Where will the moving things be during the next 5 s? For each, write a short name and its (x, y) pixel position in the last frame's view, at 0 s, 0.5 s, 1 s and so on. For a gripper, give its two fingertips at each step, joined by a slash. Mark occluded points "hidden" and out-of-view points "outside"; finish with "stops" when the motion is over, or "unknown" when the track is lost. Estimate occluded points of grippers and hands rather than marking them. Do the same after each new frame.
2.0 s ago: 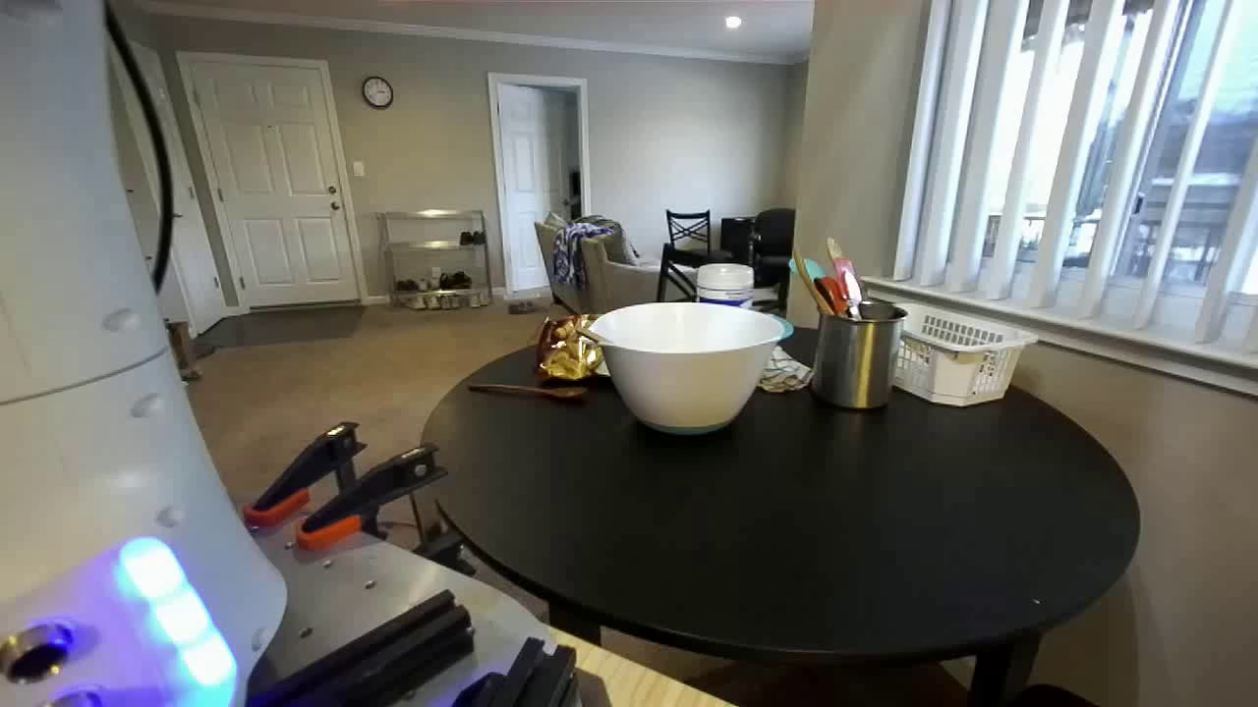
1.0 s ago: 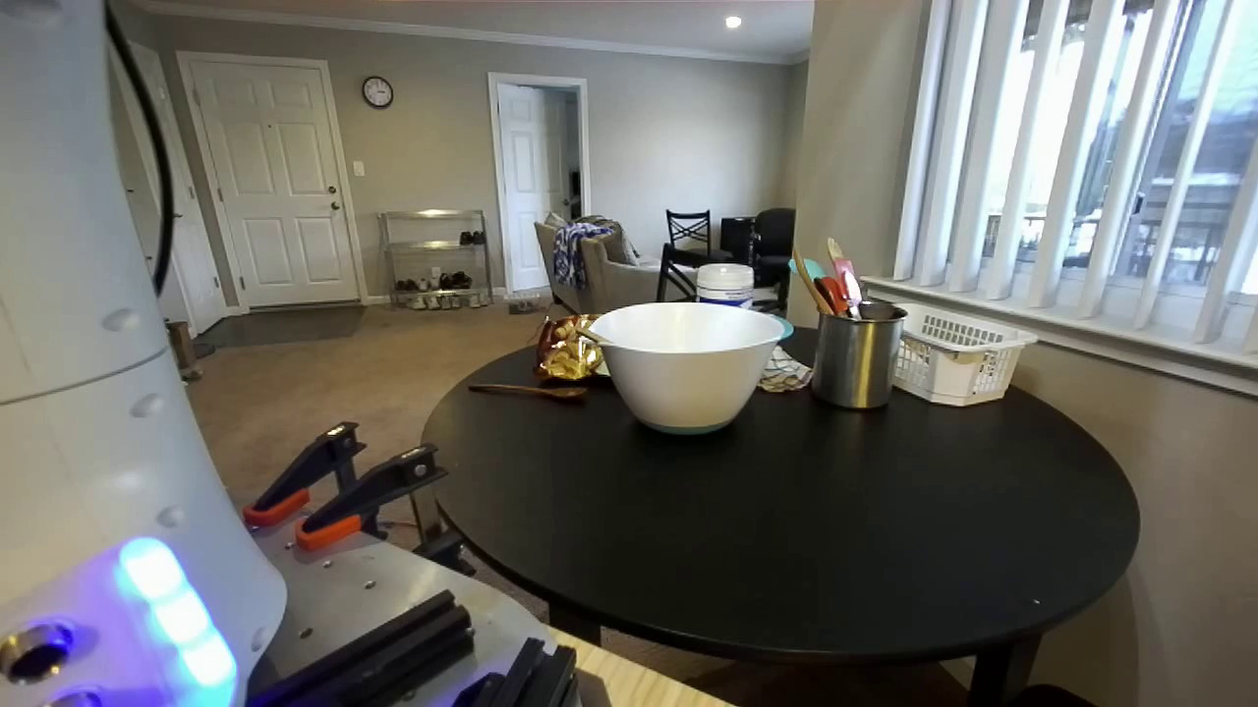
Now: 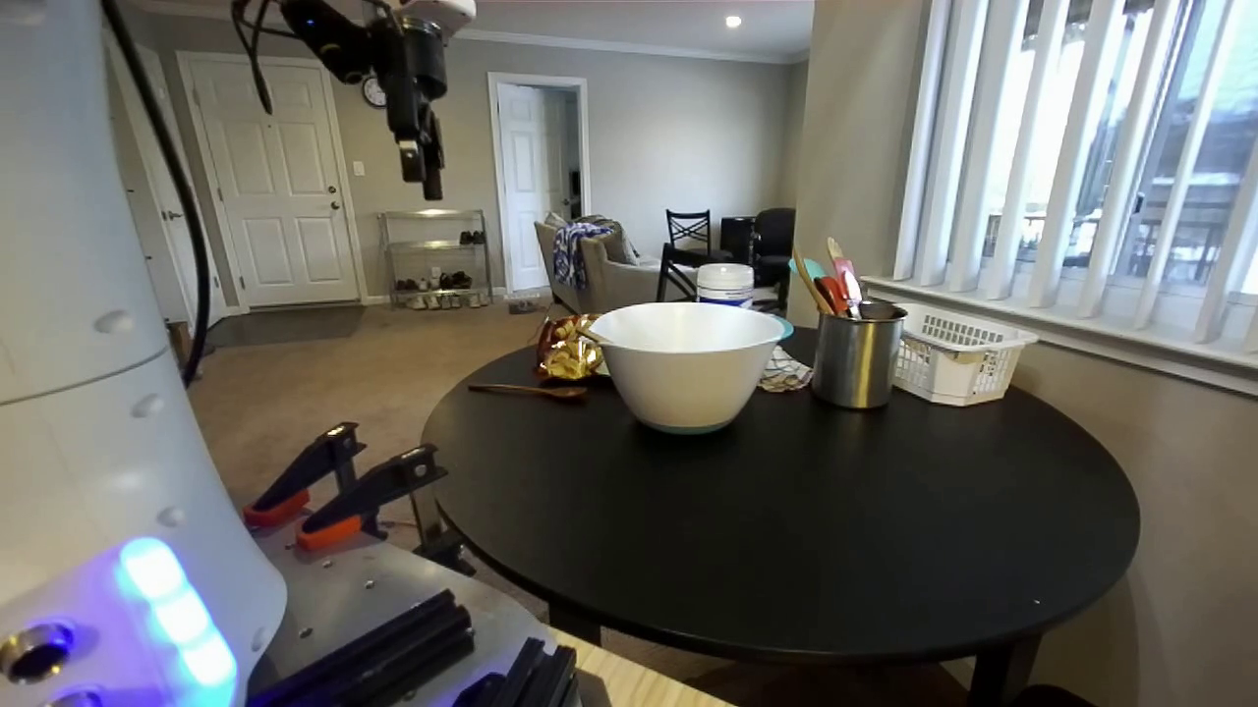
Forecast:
gripper: (417, 182)/(435, 199) (429, 230)/(446, 230) (468, 227)/(482, 227) (485, 241)/(519, 235) (492, 244)/(530, 235) (491, 240)/(533, 223) (516, 279)/(569, 256) (564, 316)/(616, 288) (519, 336)/(567, 303) (533, 347)/(579, 310) (561, 353)/(605, 314)

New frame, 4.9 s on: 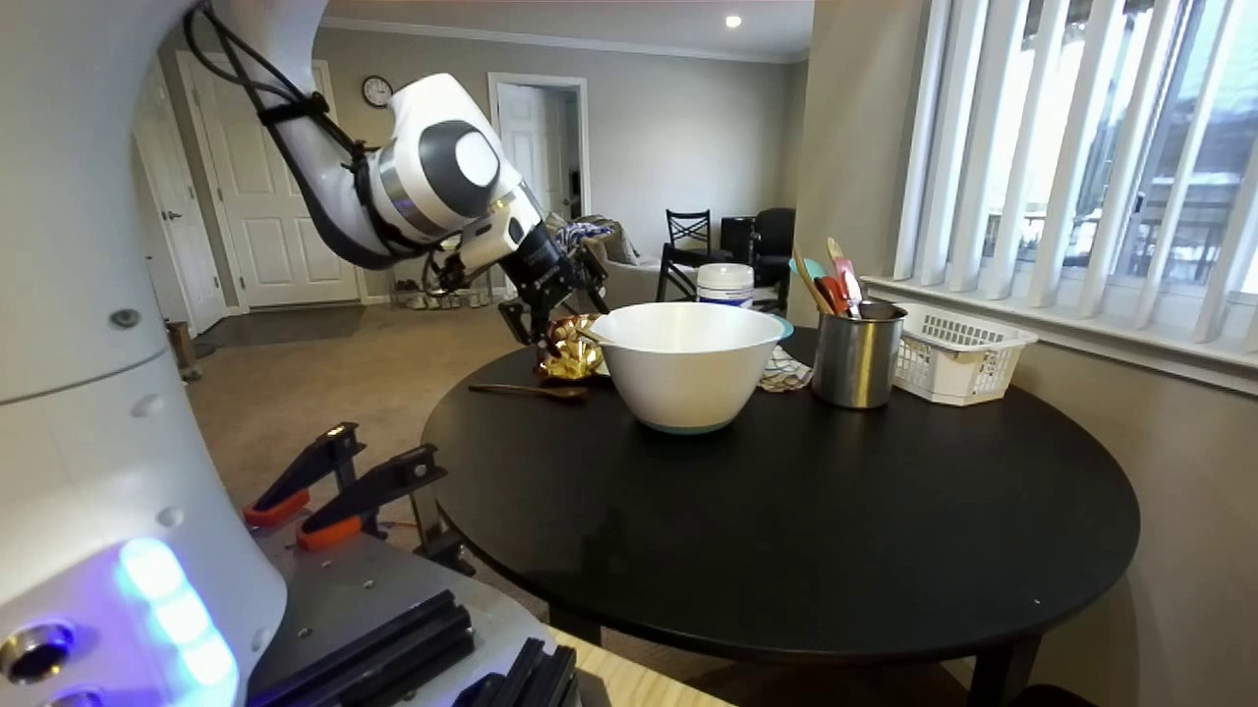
gripper: (558, 355)/(602, 316) (580, 337)/(621, 298) (593, 337)/(632, 297) (588, 341)/(627, 302) (586, 344)/(625, 305) (591, 346)/(629, 307) (602, 345)/(628, 317) (613, 338)/(623, 327) (603, 351)/(630, 322) (598, 348)/(636, 307) (599, 330)/(637, 289)

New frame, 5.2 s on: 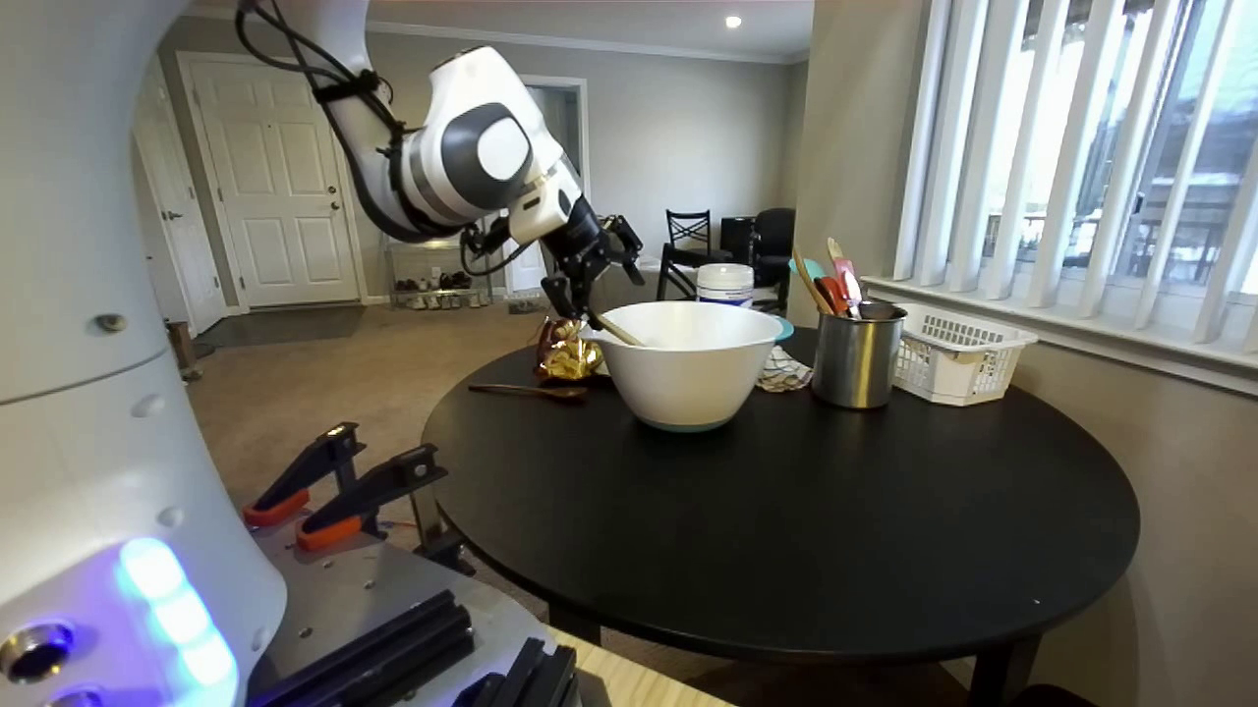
gripper: (598, 328)/(636, 287) (596, 328)/(635, 288) (600, 328)/(637, 287) (603, 330)/(637, 290) (607, 331)/(632, 303) (591, 332)/(628, 292) (588, 324)/(626, 286) (544, 314)/(588, 280) (533, 313)/(581, 282) (533, 318)/(585, 289) (553, 338)/(604, 311)

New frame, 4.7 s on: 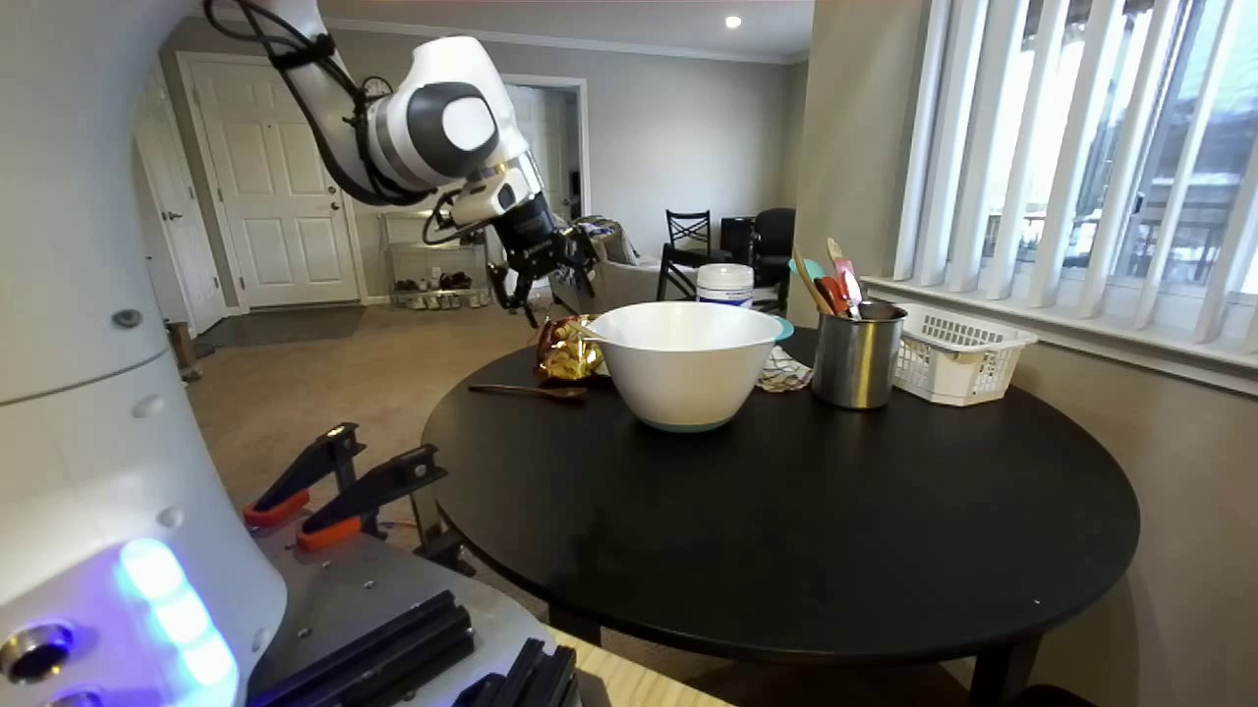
light wooden spoon: (653, 363) (655, 362) (658, 360) (660, 360) (656, 360) (653, 361) (658, 352) (659, 341) (656, 316) (630, 293) (602, 280)
gripper: (536, 325)/(588, 298) (560, 339)/(610, 311) (577, 338)/(614, 316) (597, 333)/(614, 322) (590, 334)/(623, 312) (583, 336)/(630, 305) (600, 329)/(633, 306) (616, 314)/(625, 307) (617, 293)/(624, 287) (587, 255)/(594, 249) (567, 238)/(574, 234)

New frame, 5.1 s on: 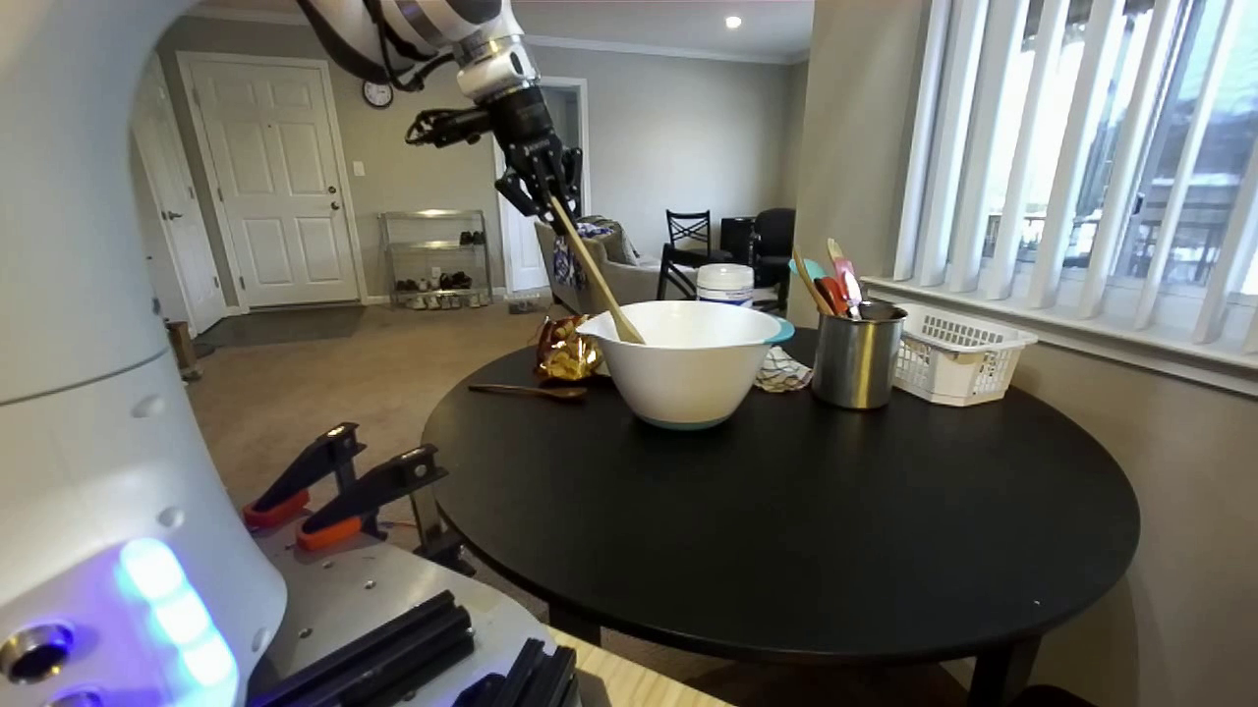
light wooden spoon: (600, 279) (590, 284) (619, 278) (623, 277) (625, 280) (621, 290) (621, 294) (632, 300) (658, 293) (684, 298) (686, 300)
gripper: (564, 236)/(572, 232) (563, 242)/(571, 240) (594, 236)/(602, 233) (595, 236)/(604, 233) (599, 241)/(607, 238) (604, 251)/(613, 249) (606, 247)/(615, 246) (615, 255)/(623, 253) (640, 252)/(649, 250) (667, 259)/(675, 257) (673, 257)/(681, 254)

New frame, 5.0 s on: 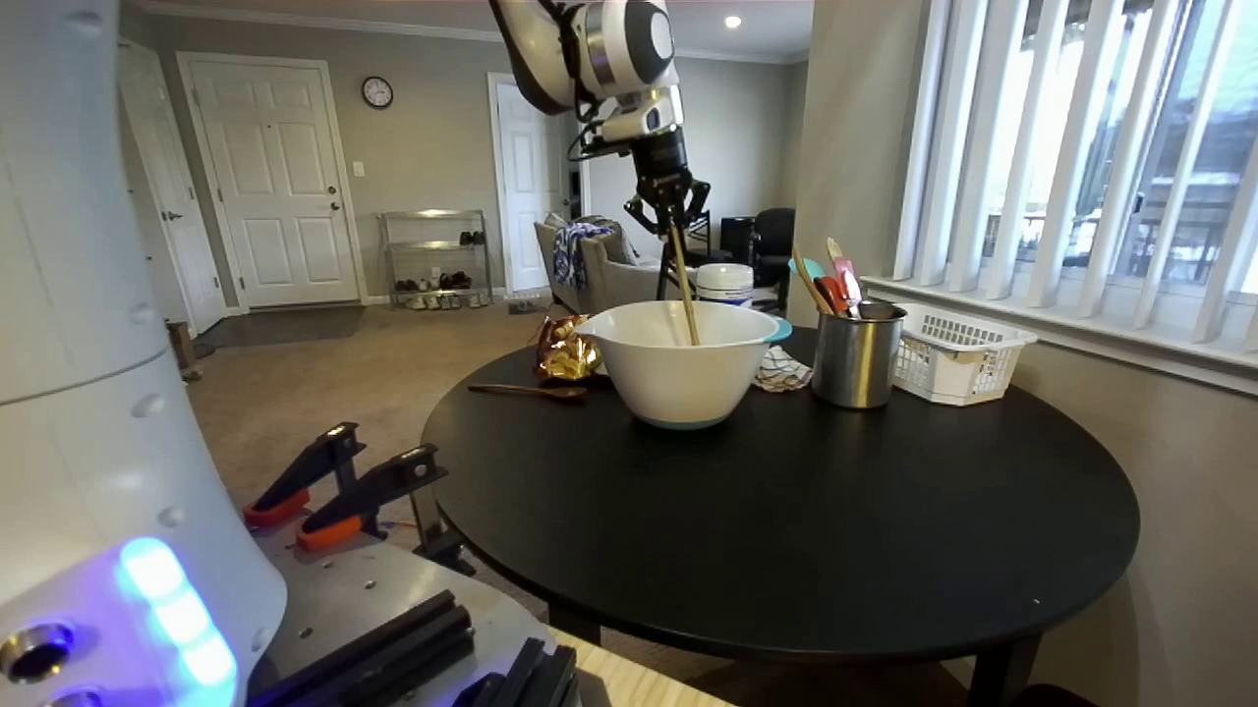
light wooden spoon: (686, 300) (683, 300) (666, 297) (639, 298) (642, 299) (649, 302) (662, 301) (678, 301) stops
gripper: (673, 257)/(681, 254) (670, 258)/(676, 256) (657, 254)/(663, 252) (635, 255)/(642, 255) (636, 255)/(642, 255) (642, 258)/(648, 258) (647, 257)/(654, 256) (668, 256)/(675, 254) stops

